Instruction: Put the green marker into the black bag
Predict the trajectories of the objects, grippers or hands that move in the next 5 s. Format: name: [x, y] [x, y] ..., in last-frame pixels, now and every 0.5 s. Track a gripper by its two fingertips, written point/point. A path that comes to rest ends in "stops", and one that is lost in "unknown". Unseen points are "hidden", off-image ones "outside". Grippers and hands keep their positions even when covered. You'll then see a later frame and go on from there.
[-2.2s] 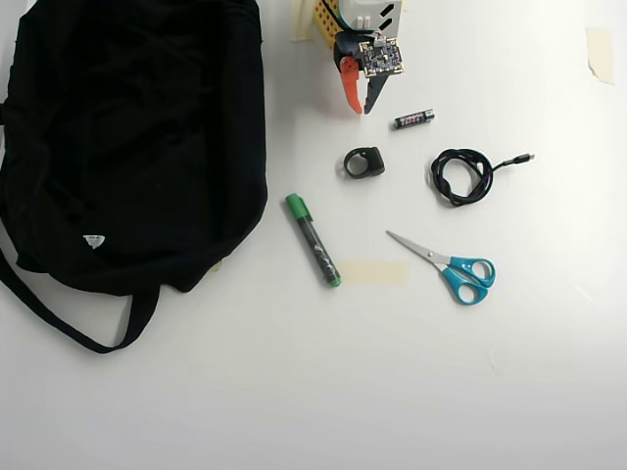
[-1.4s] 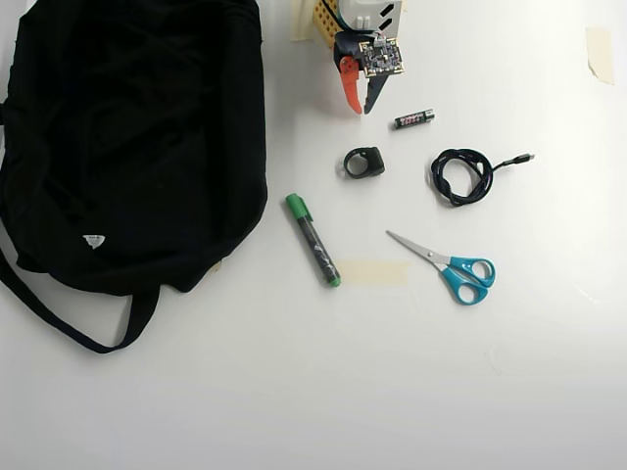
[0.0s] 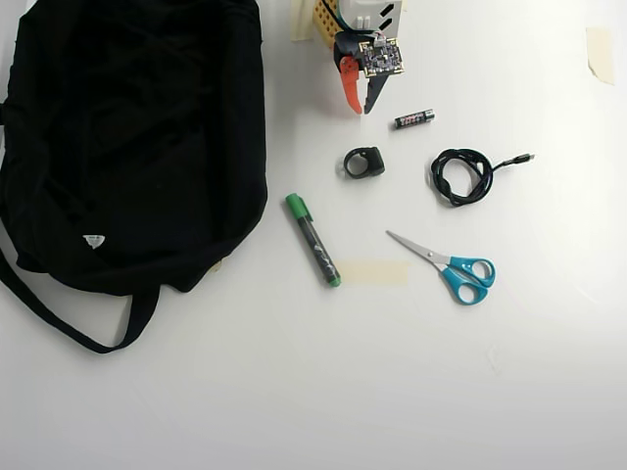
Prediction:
gripper: [367, 115]/[367, 115] [367, 115]/[367, 115] [367, 115]/[366, 115] [369, 119]/[369, 120] [382, 139]/[382, 139] [376, 235]/[376, 235] [396, 279]/[396, 279] [401, 277]/[401, 277] [397, 280]/[396, 280] [364, 243]/[364, 243] [367, 204]/[367, 204]

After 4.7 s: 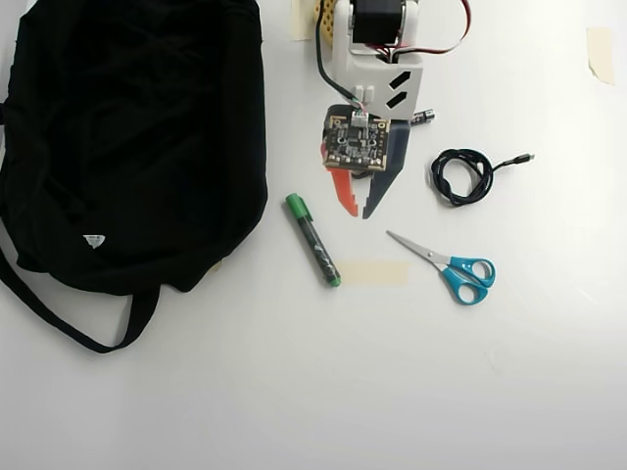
gripper: [364, 228]/[364, 228] [378, 193]/[378, 193] [386, 189]/[386, 189] [386, 189]/[386, 189] [385, 189]/[385, 189] [307, 189]/[306, 189] [265, 194]/[265, 194] [313, 232]/[313, 232] [341, 226]/[341, 226] [340, 229]/[340, 229] [317, 237]/[317, 237]

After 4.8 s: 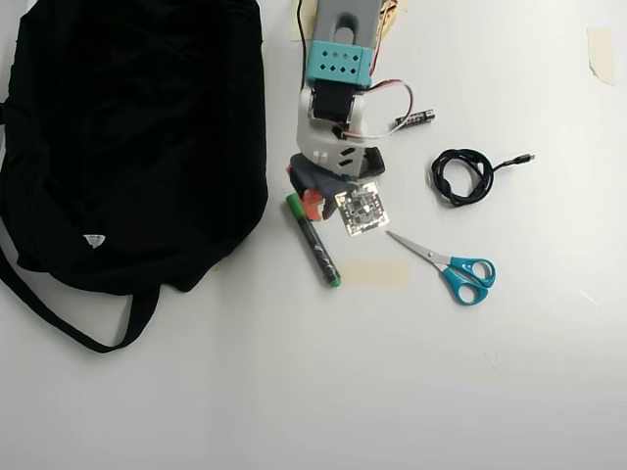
gripper: [325, 233]/[325, 233] [317, 237]/[317, 237] [306, 234]/[299, 240] [313, 224]/[290, 248] [332, 227]/[305, 255] [335, 223]/[302, 257] [338, 221]/[308, 257] [329, 219]/[299, 255] [331, 219]/[301, 255] [331, 225]/[306, 258] [329, 231]/[304, 263]

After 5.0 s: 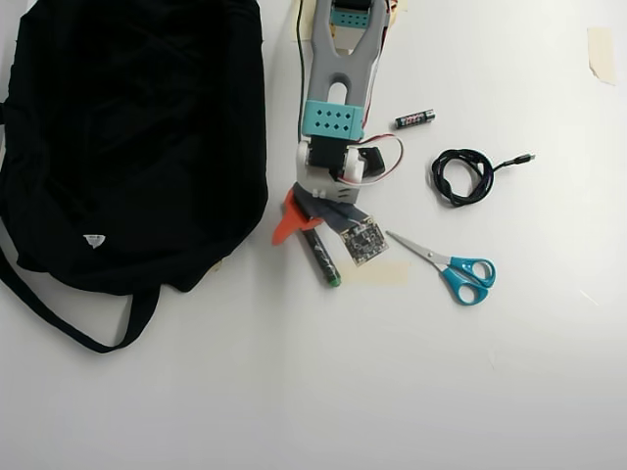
gripper: [329, 231]/[304, 263] [326, 223]/[300, 255] [326, 221]/[300, 253] [326, 220]/[302, 249] [326, 220]/[310, 240] [326, 220]/[315, 234] [323, 220]/[315, 229] stops

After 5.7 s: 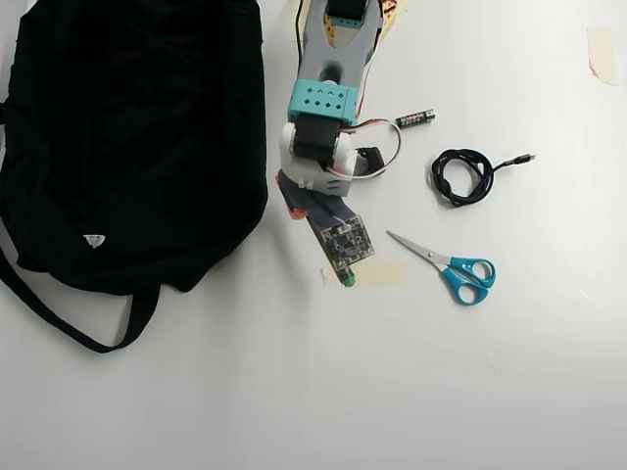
green marker: [322, 236] [324, 231] [323, 233] [303, 229] [315, 251] [319, 275] [299, 243] [243, 195] [179, 152] [131, 84] [143, 94]
gripper: [319, 230]/[313, 237] [321, 227]/[315, 234] [323, 228]/[316, 234] [307, 224]/[299, 229] [320, 243]/[312, 248] [336, 269]/[327, 274] [335, 240]/[327, 243] [263, 198]/[253, 199] [192, 165]/[182, 162] [142, 86]/[133, 80] [153, 103]/[129, 89]

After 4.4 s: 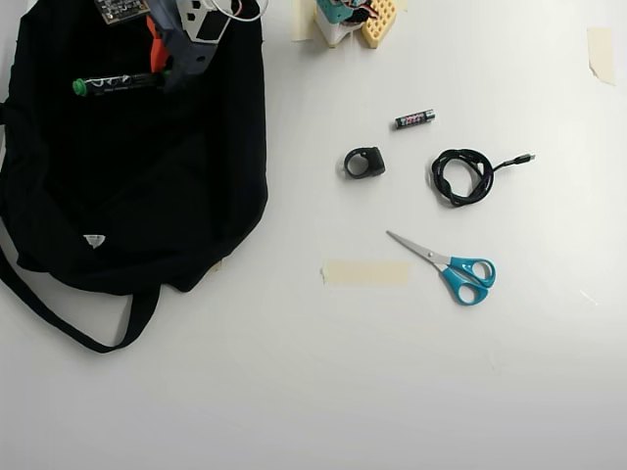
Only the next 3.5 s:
green marker: [128, 82] [140, 92] [150, 100] stops
gripper: [146, 97]/[137, 91] [148, 94]/[124, 80] [195, 125]/[195, 125] [310, 132]/[310, 132] [340, 139]/[340, 139] [355, 125]/[355, 125] [360, 115]/[360, 115] [360, 115]/[360, 115]

